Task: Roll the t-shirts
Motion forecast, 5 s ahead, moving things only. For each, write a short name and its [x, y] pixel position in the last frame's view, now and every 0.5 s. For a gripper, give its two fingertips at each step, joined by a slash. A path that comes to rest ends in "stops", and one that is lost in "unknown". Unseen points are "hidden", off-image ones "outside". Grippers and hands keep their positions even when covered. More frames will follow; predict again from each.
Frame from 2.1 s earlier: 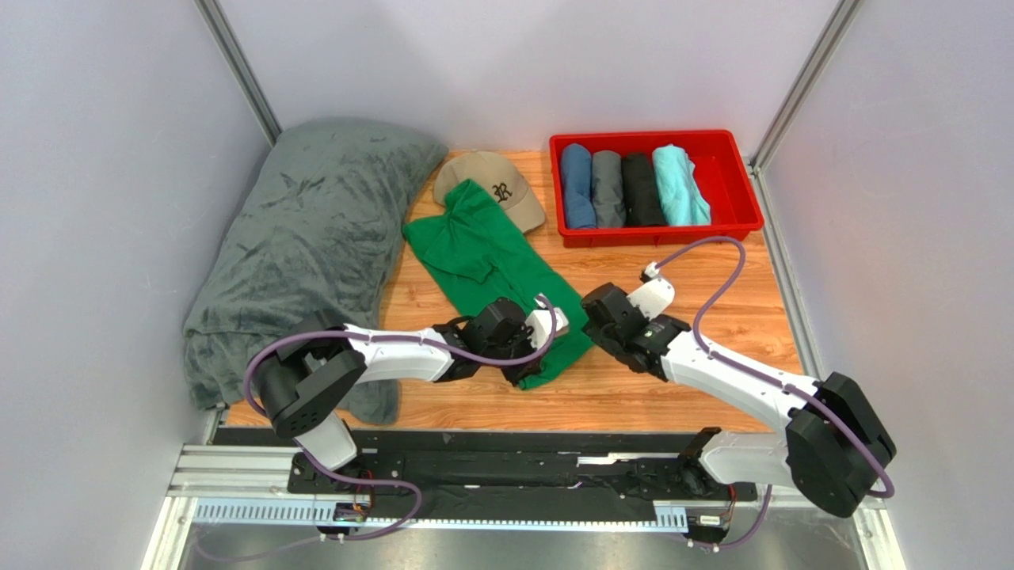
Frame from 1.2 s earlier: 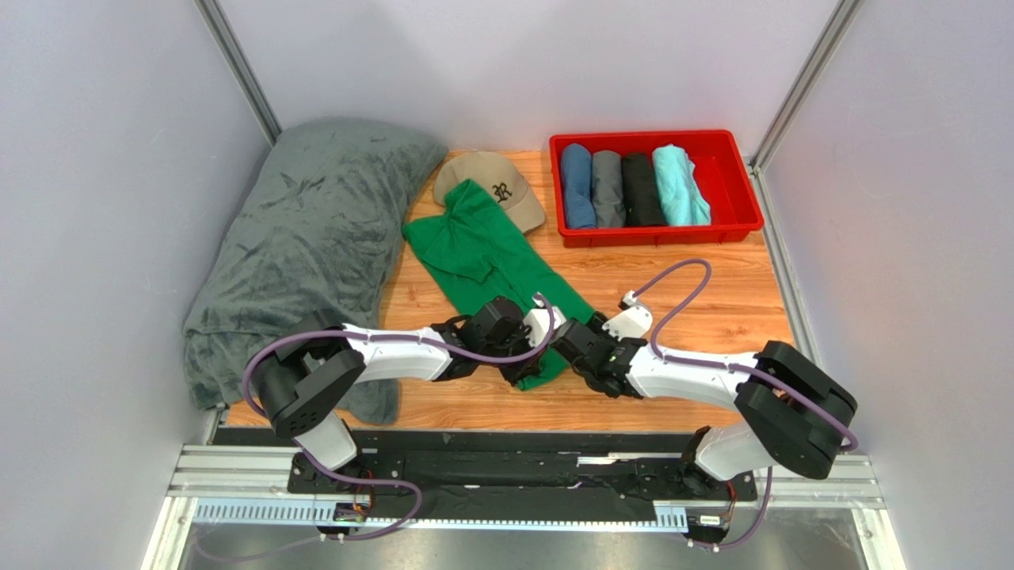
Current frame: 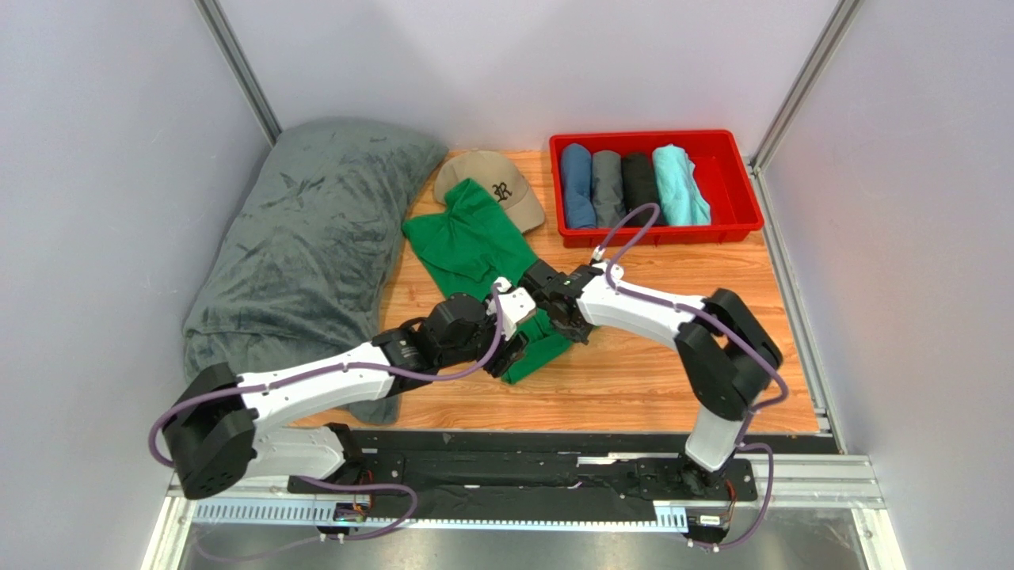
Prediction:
robot's left gripper: [507, 330]/[522, 352] [532, 340]/[540, 367] [543, 346]/[550, 375] [540, 348]/[543, 356] [531, 343]/[531, 343] [529, 358]/[529, 358] [529, 362]/[529, 362] [524, 360]/[525, 361] [514, 329]/[526, 348] [529, 346]/[534, 367] [530, 351]/[535, 372]
robot's right gripper: [575, 331]/[575, 331] [575, 333]/[575, 333] [575, 331]/[575, 331] [575, 331]/[575, 331] [563, 311]/[587, 326] [561, 306]/[583, 324] [562, 335]/[583, 354] [563, 331]/[563, 331] [571, 328]/[571, 328] stops

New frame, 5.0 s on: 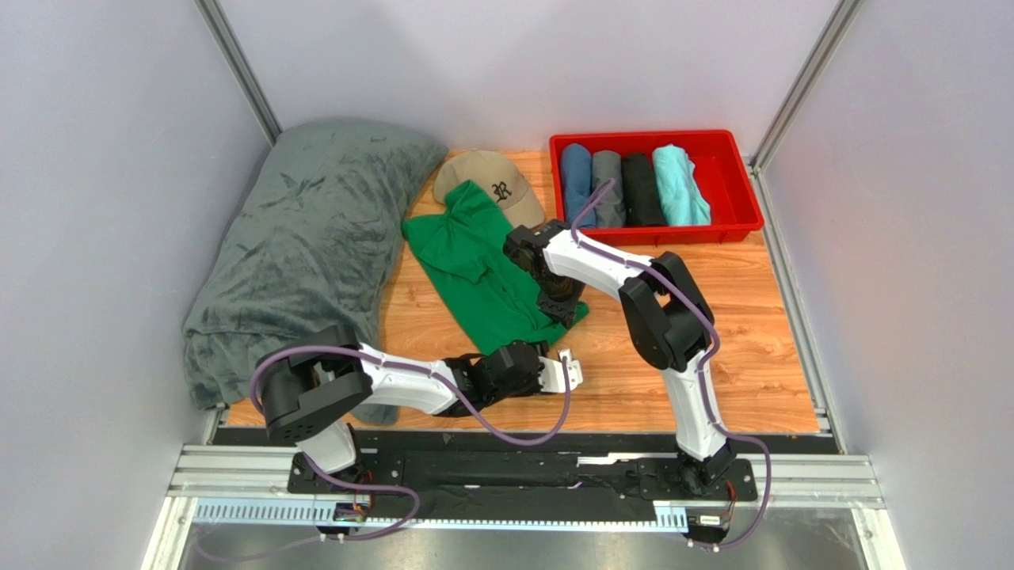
robot's left gripper: [530, 351]/[535, 371] [529, 356]/[529, 356] [516, 350]/[516, 350] [510, 352]/[510, 352] [509, 351]/[509, 351] [504, 346]/[508, 351] [488, 315]/[497, 325] [506, 328]/[516, 349] [509, 336]/[518, 361] [514, 344]/[514, 344] [507, 344]/[507, 344]
robot's right gripper: [568, 324]/[568, 324] [564, 322]/[576, 326] [559, 294]/[582, 309] [550, 308]/[572, 322] [547, 319]/[565, 331] [551, 319]/[552, 319] [551, 319]/[553, 319] [551, 318]/[553, 319] [552, 318]/[553, 319] [550, 317]/[557, 320] [557, 286]/[582, 299]

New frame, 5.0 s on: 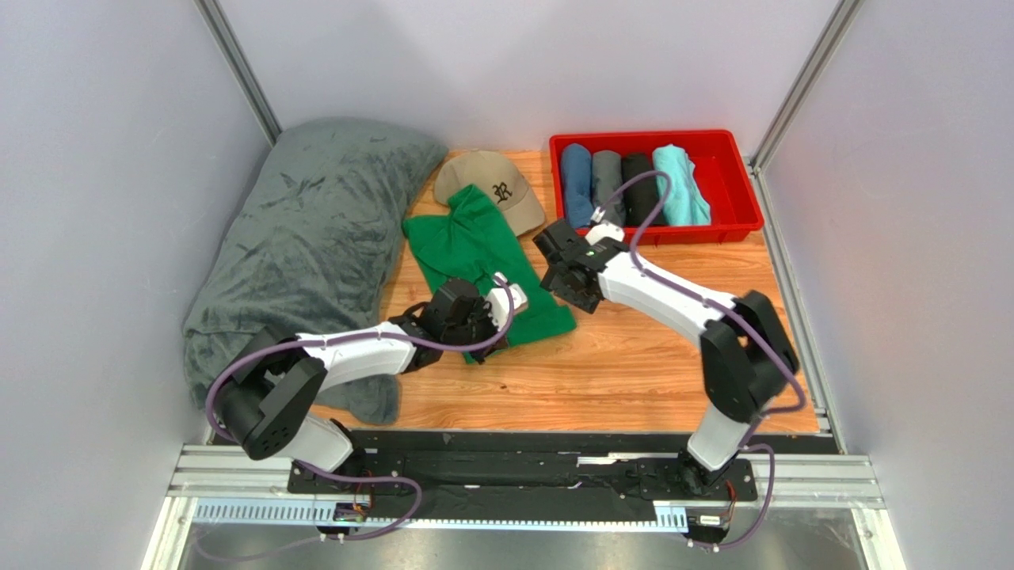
robot's left gripper: [507, 344]/[507, 344] [505, 346]/[505, 346] [504, 347]/[504, 347] [504, 350]/[504, 350] [490, 334]/[497, 340] [504, 323]/[511, 336] [516, 345]/[522, 368] [524, 330]/[532, 352] [528, 335]/[529, 336] [513, 332]/[513, 332] [501, 329]/[501, 329]
robot's right gripper: [556, 288]/[580, 301] [543, 319]/[567, 332] [540, 320]/[559, 336] [547, 326]/[550, 328] [558, 322]/[558, 322] [563, 313]/[563, 313] [564, 314]/[564, 314] [564, 314]/[564, 314] [564, 314]/[564, 314] [551, 285]/[581, 303] [547, 295]/[574, 314]

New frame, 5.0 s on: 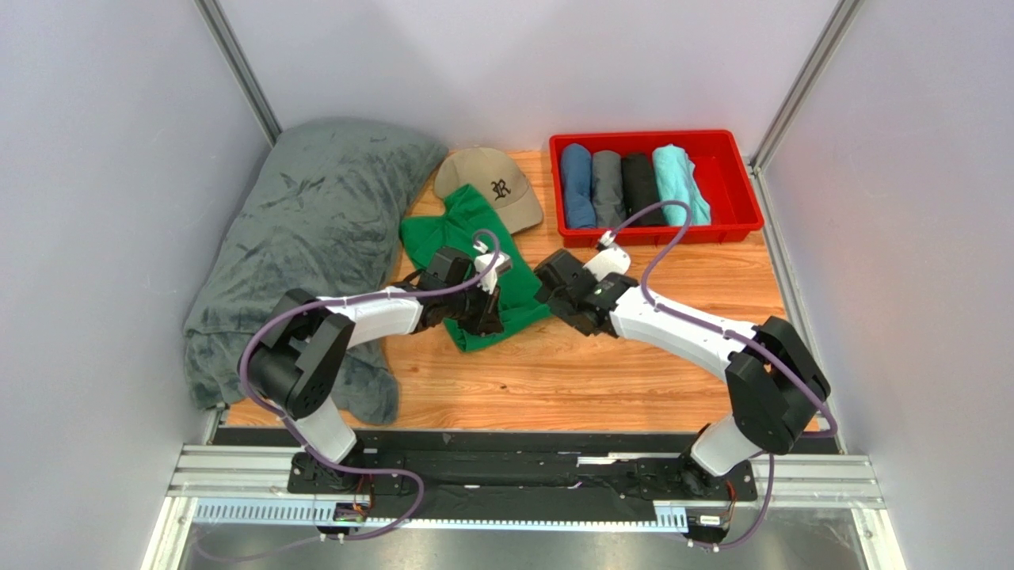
robot's left gripper: [501, 329]/[501, 329] [496, 330]/[496, 330] [494, 331]/[494, 331] [487, 331]/[487, 331] [485, 330]/[485, 330] [473, 316]/[481, 319] [484, 311]/[495, 323] [512, 321]/[521, 345] [536, 313]/[542, 337] [536, 313]/[538, 319] [533, 322]/[533, 322]
robot's right gripper: [547, 295]/[574, 314] [537, 310]/[555, 323] [539, 313]/[553, 324] [527, 305]/[542, 315] [517, 299]/[531, 307] [518, 296]/[522, 297] [546, 297]/[551, 298] [549, 297]/[554, 297] [550, 297]/[554, 297] [549, 297]/[554, 297] [540, 294]/[567, 298]

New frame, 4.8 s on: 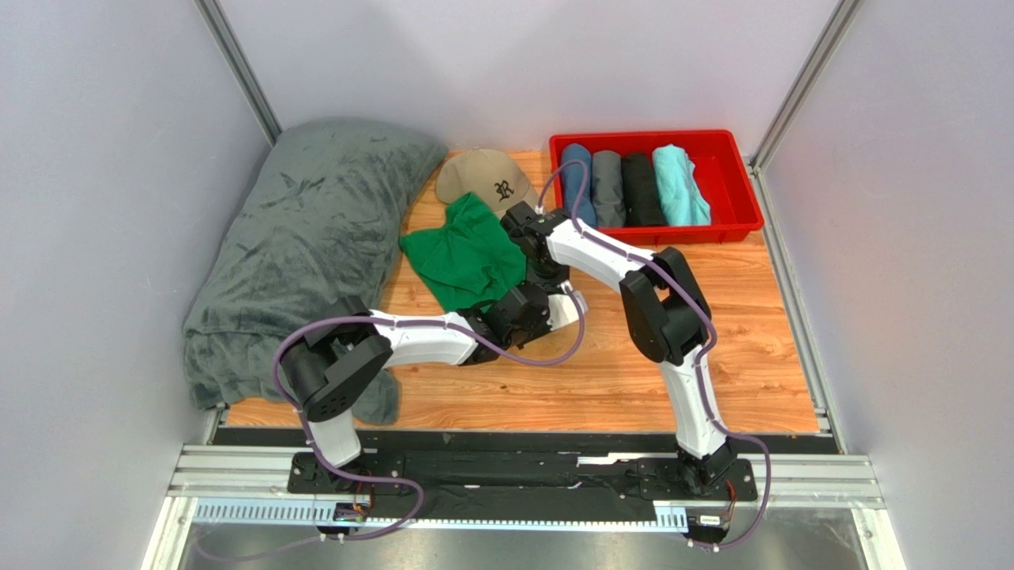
green t-shirt: [474, 263] [477, 272] [473, 275] [468, 275] [466, 275] [467, 276] [485, 282] [484, 278] stops
robot's left gripper: [532, 317]/[532, 317] [520, 322]/[520, 322] [507, 323]/[507, 323] [501, 323]/[501, 323] [500, 324]/[500, 324] [498, 325]/[503, 324] [481, 298]/[492, 300] [490, 292]/[503, 305] [522, 322]/[535, 354] [532, 315]/[542, 345] [532, 323]/[532, 323]
robot's right gripper: [545, 297]/[560, 297] [557, 278]/[588, 290] [551, 288]/[579, 304] [525, 306]/[550, 321] [525, 307]/[546, 323] [530, 307]/[532, 308] [560, 302]/[561, 302] stops

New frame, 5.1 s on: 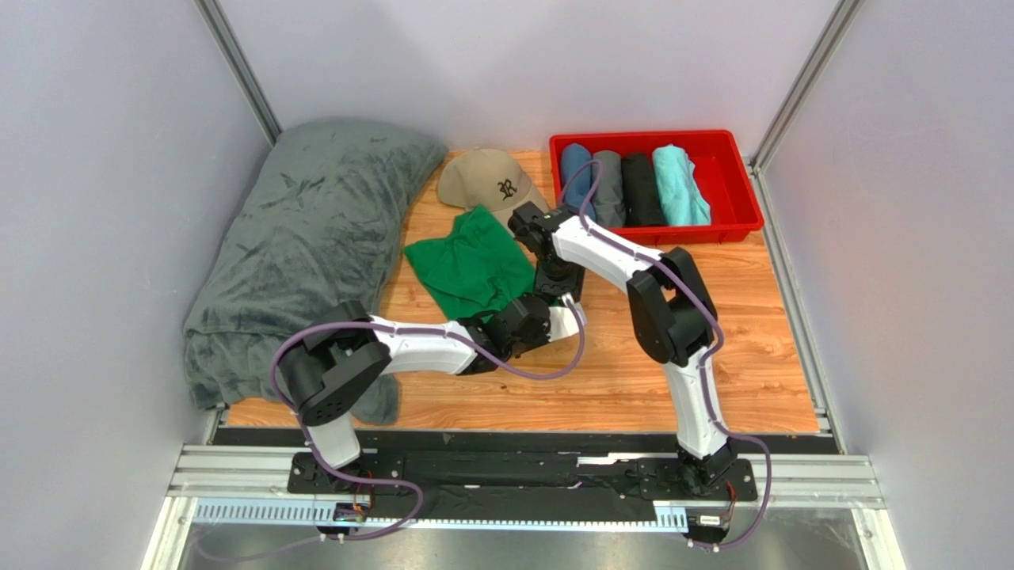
green t-shirt: [475, 272] [477, 297] [471, 301] [467, 301] [467, 302] [475, 303] [483, 299] [483, 293] [483, 293] [476, 293] [480, 301]
robot's left gripper: [528, 323]/[528, 323] [518, 331]/[518, 331] [500, 325]/[500, 325] [500, 325]/[500, 325] [496, 323]/[499, 323] [472, 289]/[486, 295] [506, 309]/[518, 327] [518, 333]/[527, 358] [524, 328]/[530, 342] [514, 324]/[514, 324] [499, 329]/[499, 329]
robot's right gripper: [553, 301]/[572, 303] [568, 246]/[592, 263] [544, 294]/[565, 307] [522, 301]/[541, 313] [520, 298]/[521, 300] [547, 301]/[549, 301] [555, 300]/[556, 301] [553, 298]/[554, 298] [554, 296]/[555, 297] [534, 279]/[563, 291] [536, 251]/[566, 270]

